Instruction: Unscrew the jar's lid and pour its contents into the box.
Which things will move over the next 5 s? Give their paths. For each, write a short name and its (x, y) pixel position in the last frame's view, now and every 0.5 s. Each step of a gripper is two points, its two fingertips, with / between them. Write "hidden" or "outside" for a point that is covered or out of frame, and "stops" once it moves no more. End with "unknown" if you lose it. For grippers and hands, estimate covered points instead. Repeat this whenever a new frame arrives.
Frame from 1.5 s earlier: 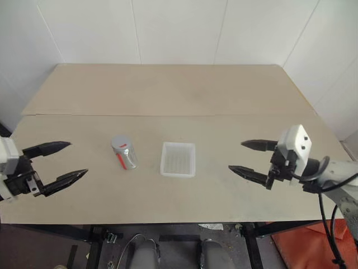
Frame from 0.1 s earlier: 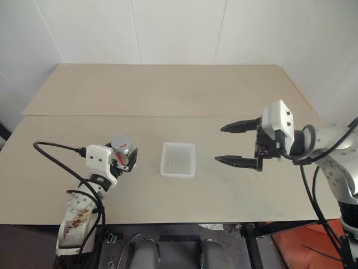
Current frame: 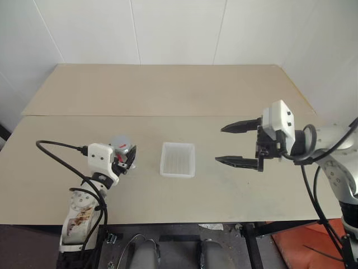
silver jar with red stripe: (125, 154) (145, 143) (165, 131) (170, 132) (171, 145) (166, 143) (154, 136) (155, 137) (152, 138) (147, 137) (151, 135)
grey lid with red mark: (121, 143) (142, 128) (163, 113) (168, 114) (171, 128) (165, 126) (152, 120) (153, 120) (150, 121) (145, 120) (148, 118)
left gripper: (116, 141)/(136, 145) (144, 129)/(156, 138) (171, 116)/(175, 131) (178, 117)/(179, 133) (180, 133)/(180, 150) (174, 130)/(174, 148) (161, 122)/(164, 139) (162, 123)/(165, 140) (160, 124)/(162, 141) (155, 123)/(158, 140) (158, 120)/(161, 137)
right gripper: (220, 131)/(215, 159) (192, 115)/(184, 141) (163, 99)/(153, 123) (158, 101)/(149, 123) (153, 120)/(157, 141) (151, 116)/(159, 148) (162, 100)/(157, 129) (149, 103)/(140, 128) (157, 104)/(146, 129) (172, 101)/(164, 125) (142, 97)/(134, 126)

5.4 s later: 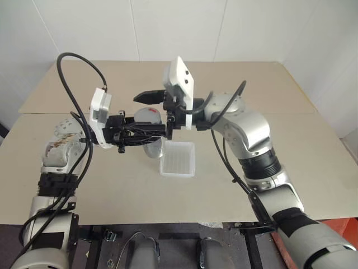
silver jar with red stripe: (150, 135) (148, 134) (148, 136) (148, 136) (148, 136) (148, 136) (147, 138) (144, 132) (148, 118) (178, 115) (176, 117)
grey lid with red mark: (148, 118) (145, 117) (144, 118) (145, 118) (145, 119) (153, 111) (172, 90) (223, 151) (224, 155) stops
left gripper: (158, 120)/(161, 137) (156, 120)/(159, 137) (156, 122)/(158, 138) (156, 122)/(159, 138) (156, 122)/(159, 138) (156, 123)/(159, 139) (154, 126)/(158, 142) (150, 120)/(155, 133) (150, 107)/(161, 124) (187, 117)/(191, 124) (186, 118)/(189, 123)
right gripper: (133, 100)/(124, 128) (154, 100)/(146, 127) (173, 96)/(164, 122) (159, 98)/(149, 126) (148, 101)/(138, 129) (151, 98)/(142, 118) (170, 79)/(160, 95) (219, 145)/(213, 151) (230, 141)/(215, 154) (221, 134)/(209, 152) (219, 128)/(206, 145)

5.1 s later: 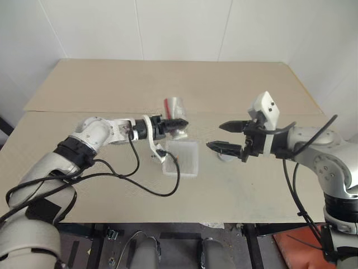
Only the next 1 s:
silver jar with red stripe: (176, 118) (144, 104) (146, 131)
left gripper: (186, 118)/(189, 123) (140, 98)/(154, 103) (138, 121)/(156, 124)

